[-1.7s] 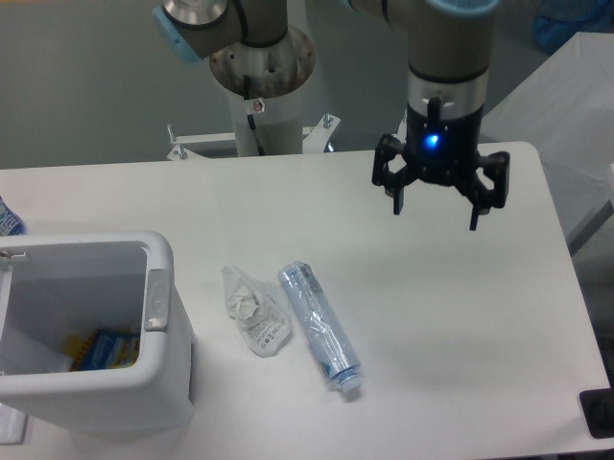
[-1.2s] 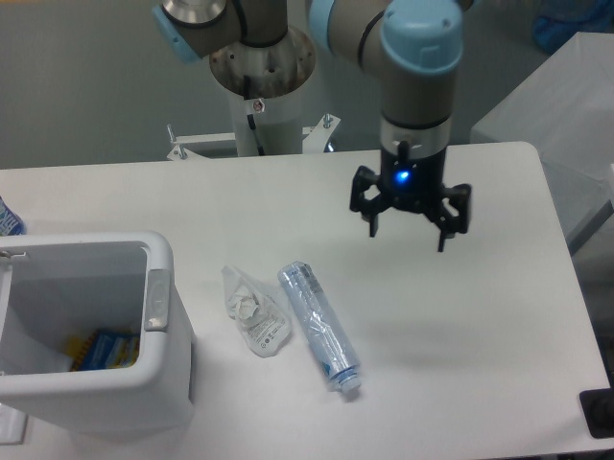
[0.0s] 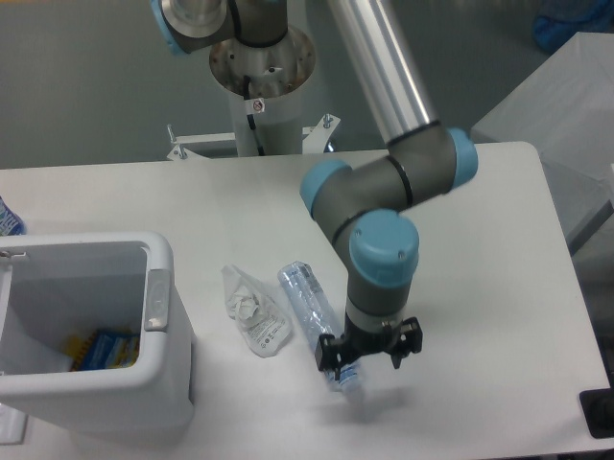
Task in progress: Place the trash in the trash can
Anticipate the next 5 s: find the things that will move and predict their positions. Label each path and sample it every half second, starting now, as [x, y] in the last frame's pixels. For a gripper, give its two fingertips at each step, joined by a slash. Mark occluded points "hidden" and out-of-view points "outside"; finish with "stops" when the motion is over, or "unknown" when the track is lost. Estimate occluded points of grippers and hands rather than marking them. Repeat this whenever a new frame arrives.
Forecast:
clear plastic bottle: [319, 326] [319, 326] [319, 326] [319, 326] [318, 326] [319, 324] [314, 315] [307, 304] [300, 292] [237, 276] [159, 258]
gripper: [396, 363]/[341, 374] [396, 376]/[344, 392] [389, 385]/[345, 400] [384, 386]/[345, 400] [373, 388]/[345, 397] [367, 389]/[349, 395] [384, 391]/[364, 398] [436, 389]/[408, 395] [407, 323]/[370, 325] [233, 282]/[190, 275] [141, 259]/[96, 249]

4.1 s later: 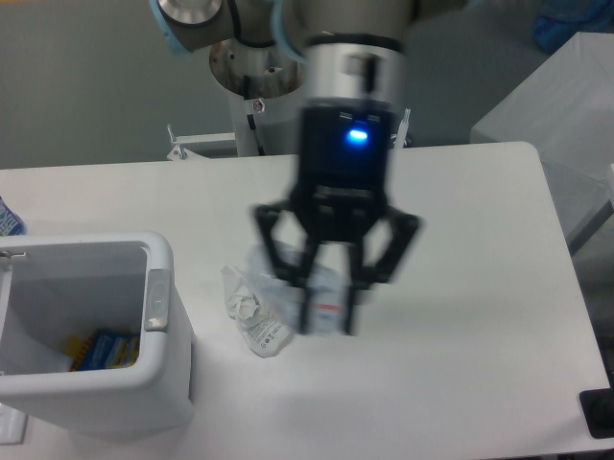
clear plastic bottle: [298, 289] [220, 272] [141, 254] [100, 257] [88, 276] [82, 295] [79, 323] [74, 328] [68, 326] stops
gripper: [356, 319]/[317, 318] [218, 268]/[174, 261] [129, 268]/[84, 258] [100, 301]/[53, 290] [89, 330]/[42, 320] [95, 347]/[46, 337] [111, 358]/[40, 345] [271, 356]/[184, 357] [349, 312]/[287, 320] [322, 298]/[268, 302] [289, 300]/[238, 301]

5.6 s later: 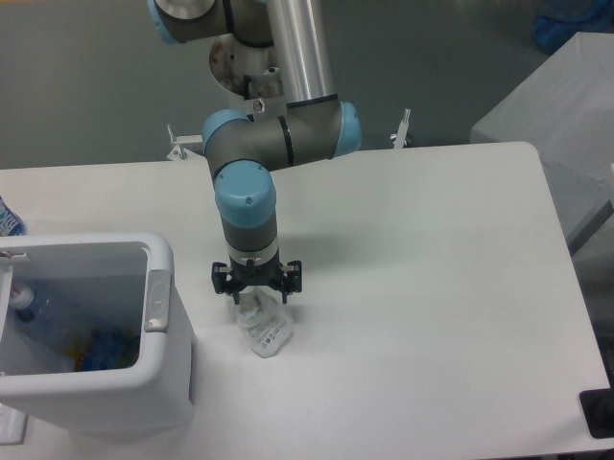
crumpled plastic wrapper: [260, 318] [258, 325] [288, 341] [327, 359] [261, 335] [148, 315] [63, 309] [70, 329] [112, 350] [117, 345] [117, 345]
gripper: [286, 298]/[240, 299] [275, 303]/[253, 303] [293, 309]/[287, 310] [343, 331]/[336, 332] [289, 301]/[280, 300] [150, 283]/[139, 281] [95, 285]/[85, 280] [80, 305]/[63, 296] [129, 303]/[59, 272] [277, 290]/[196, 274] [395, 272]/[321, 267]

